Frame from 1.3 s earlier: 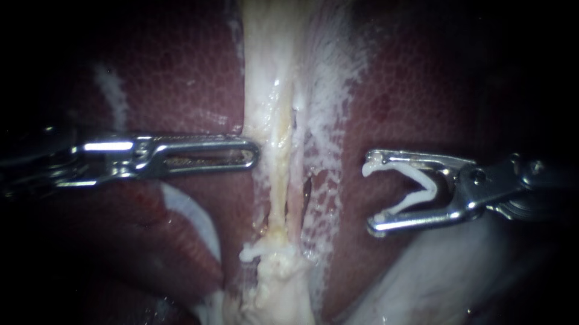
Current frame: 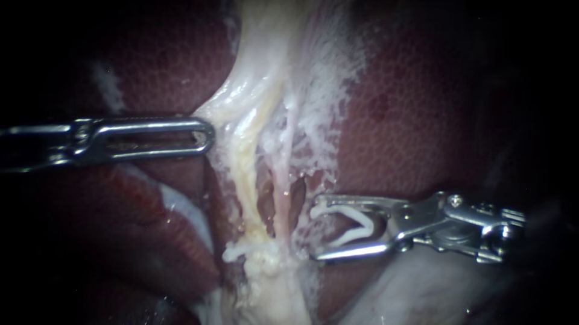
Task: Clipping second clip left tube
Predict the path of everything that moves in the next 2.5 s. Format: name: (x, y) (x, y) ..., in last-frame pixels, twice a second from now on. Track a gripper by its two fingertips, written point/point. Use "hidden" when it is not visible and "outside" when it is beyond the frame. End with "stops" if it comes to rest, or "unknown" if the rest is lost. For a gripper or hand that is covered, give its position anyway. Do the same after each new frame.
white surgical clip: (343, 227) (309, 232) (287, 237) (265, 242) (249, 246) (245, 246)
left gripper: (214, 133)/(213, 142) (211, 143)/(210, 152) (211, 145)/(210, 155) (212, 147)/(212, 156) stops
right gripper: (316, 200)/(313, 256) (282, 208)/(279, 261) (267, 213)/(257, 267) (249, 220)/(235, 272) (232, 230)/(220, 273) (227, 235)/(215, 269)

